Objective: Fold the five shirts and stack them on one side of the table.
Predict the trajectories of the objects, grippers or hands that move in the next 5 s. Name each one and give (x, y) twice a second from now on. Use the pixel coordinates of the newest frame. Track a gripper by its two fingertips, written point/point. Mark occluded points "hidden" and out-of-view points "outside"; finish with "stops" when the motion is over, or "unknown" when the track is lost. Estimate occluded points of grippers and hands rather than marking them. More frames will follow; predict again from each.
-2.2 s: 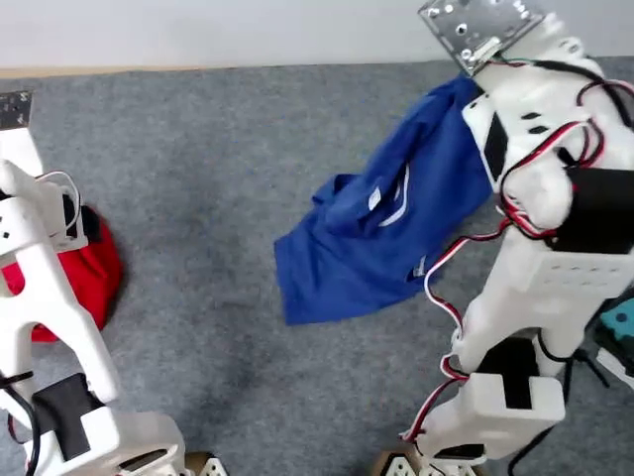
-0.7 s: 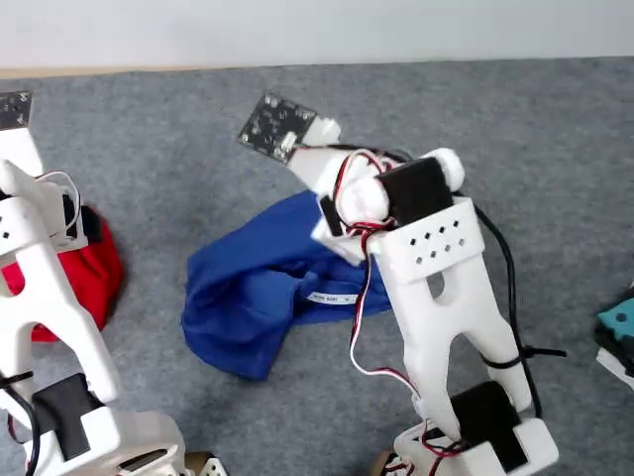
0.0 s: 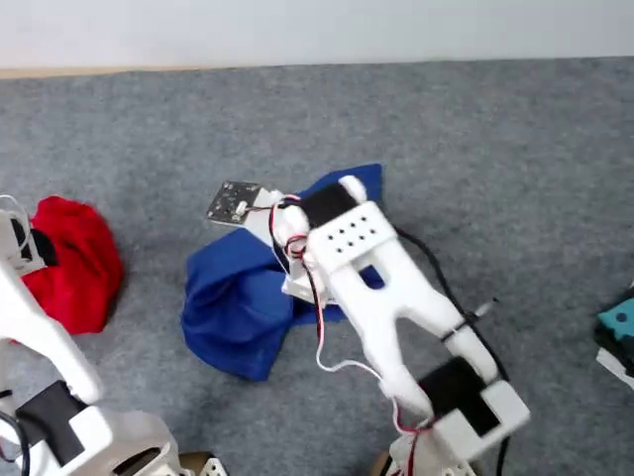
blue T-shirt: (289, 270) (293, 270) (311, 264) (331, 277) (335, 287) (336, 291) (337, 294) stops
left gripper: (56, 260)/(35, 270) (59, 263)/(38, 273) (89, 253)/(63, 260) (127, 243)/(99, 247) (227, 228)/(197, 222) (293, 240)/(264, 227) (347, 259)/(319, 241) (400, 279)/(373, 255) (370, 234)/(346, 217) (341, 188)/(319, 178) (406, 240)/(371, 207)
right gripper: (295, 286)/(315, 263) (292, 265)/(300, 257) (343, 268)/(352, 255) (401, 318)/(420, 291) (424, 350)/(447, 318) (459, 361)/(484, 338) (497, 368)/(527, 357) (536, 376)/(569, 376) (536, 376)/(569, 376) (536, 376)/(569, 376) (530, 379)/(563, 380)

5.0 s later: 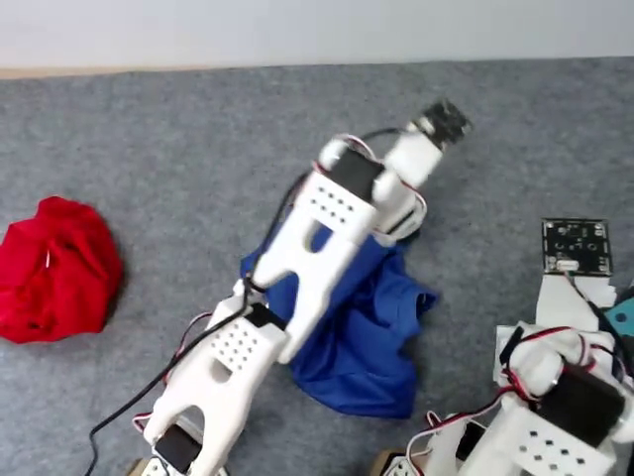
blue T-shirt: (341, 294) (340, 294) (309, 260) (278, 227) (273, 233) (269, 231) (267, 231) (267, 231) (264, 229) (260, 216) (278, 186)
left gripper: (406, 240)/(371, 207) (376, 239)/(369, 232) (288, 202)/(279, 198) (200, 165)/(190, 165) (182, 222)/(168, 222) (155, 222)/(127, 224) (138, 244)/(111, 247) (137, 245)/(110, 248) (137, 245)/(111, 248) (156, 247)/(128, 248) (230, 264)/(201, 255)
right gripper: (530, 379)/(563, 380) (530, 379)/(563, 380) (525, 377)/(557, 377) (519, 375)/(552, 374) (497, 344)/(530, 337) (437, 277)/(467, 262) (375, 266)/(409, 249) (364, 295)/(404, 277) (368, 285)/(377, 280) (359, 204)/(369, 199) (386, 95)/(396, 90)

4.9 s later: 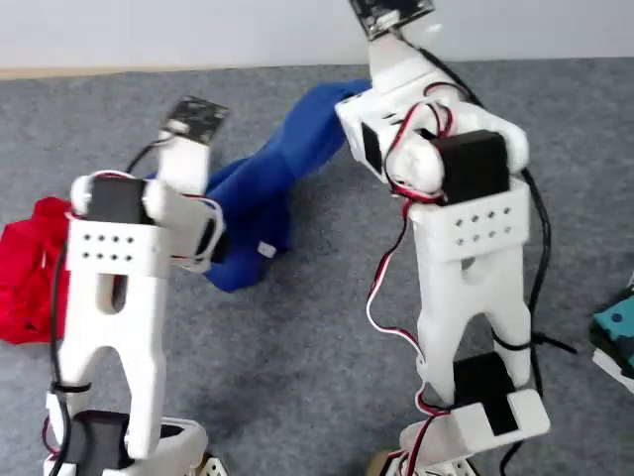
blue T-shirt: (263, 188) (338, 178) (341, 185) (342, 186) (340, 187) (339, 187) (334, 179) (368, 169) (357, 175) (345, 215) (346, 247)
left gripper: (220, 258)/(190, 251) (272, 288)/(243, 272) (306, 280)/(279, 262) (347, 297)/(318, 272) (349, 288)/(330, 271) (352, 278)/(343, 271) (356, 255)/(347, 248) (263, 162)/(253, 158) (145, 90)/(128, 79) (55, 100)/(30, 80) (29, 147)/(1, 126)
right gripper: (366, 102)/(375, 97) (466, 65)/(477, 62) (488, 82)/(499, 79) (486, 85)/(497, 82) (486, 90)/(497, 87) (485, 95)/(496, 92) (485, 95)/(496, 92) (548, 100)/(559, 99) (604, 60)/(614, 58) (630, 83)/(632, 84) (632, 122)/(632, 125)

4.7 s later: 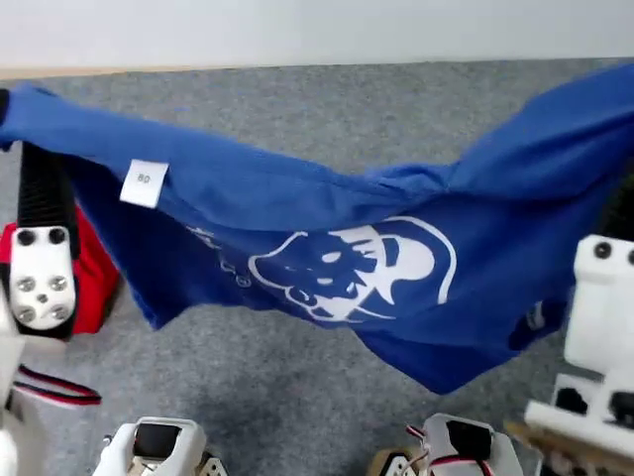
blue T-shirt: (348, 236) (345, 255) (343, 273) (345, 277) (351, 270) (349, 293) (353, 290) (354, 268) (352, 258) (350, 248) (346, 231)
left gripper: (30, 121)/(2, 98) (28, 165)/(1, 144) (27, 209)/(0, 191) (33, 222)/(5, 205) (43, 214)/(14, 199) (48, 246)/(18, 230) (102, 221)/(81, 210) (170, 181)/(158, 176) (200, 162)/(190, 159) (213, 139)/(203, 136) (216, 125)/(206, 122)
right gripper: (632, 107)/(632, 110) (632, 132)/(632, 135) (632, 157)/(632, 160) (632, 170)/(632, 173) (632, 175)/(632, 178) (632, 186)/(632, 189) (585, 151)/(594, 151) (519, 128)/(532, 124) (485, 127)/(495, 123) (467, 119)/(477, 114) (462, 106)/(472, 101)

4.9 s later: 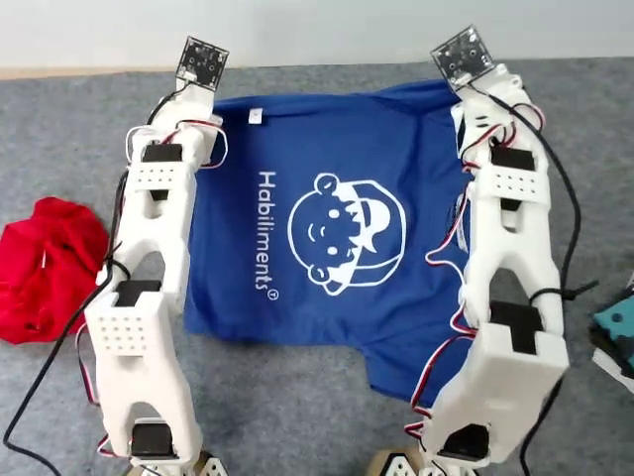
blue T-shirt: (346, 230) (347, 236) (348, 241) (349, 255) (351, 268) (351, 273) (351, 278) stops
left gripper: (216, 122)/(206, 119) (214, 138)/(205, 135) (213, 155)/(203, 151) (214, 195)/(204, 190) (214, 230)/(205, 224) (212, 244)/(203, 238) (210, 258)/(201, 252) (209, 270)/(197, 262) (211, 278)/(185, 258) (214, 281)/(179, 255) (204, 283)/(189, 271)
right gripper: (462, 103)/(472, 98) (463, 117)/(473, 111) (465, 130)/(474, 124) (468, 178)/(477, 172) (470, 225)/(479, 218) (466, 265)/(475, 258) (462, 305)/(471, 298) (459, 337)/(468, 330) stops

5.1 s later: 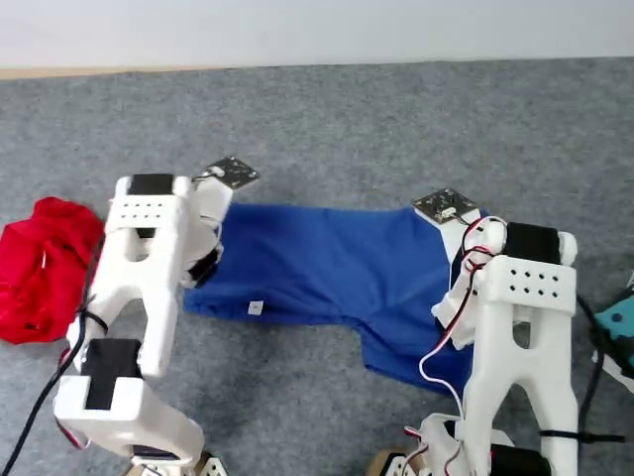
left gripper: (202, 284)/(192, 276) (207, 320)/(198, 313) (193, 289)/(183, 282) (174, 267)/(164, 260) (178, 276)/(168, 269) (181, 277)/(171, 270) (199, 274)/(189, 268) (216, 271)/(206, 265) (261, 273)/(252, 266) (335, 297)/(327, 286) (374, 340)/(365, 323)
right gripper: (459, 337)/(468, 330) (459, 337)/(468, 330) (459, 337)/(468, 330) (459, 337)/(468, 330) (438, 355)/(448, 348) (434, 355)/(459, 333) (452, 353)/(480, 330) (477, 356)/(507, 337) (518, 384)/(549, 378) (545, 424)/(576, 431) (524, 441)/(555, 451)

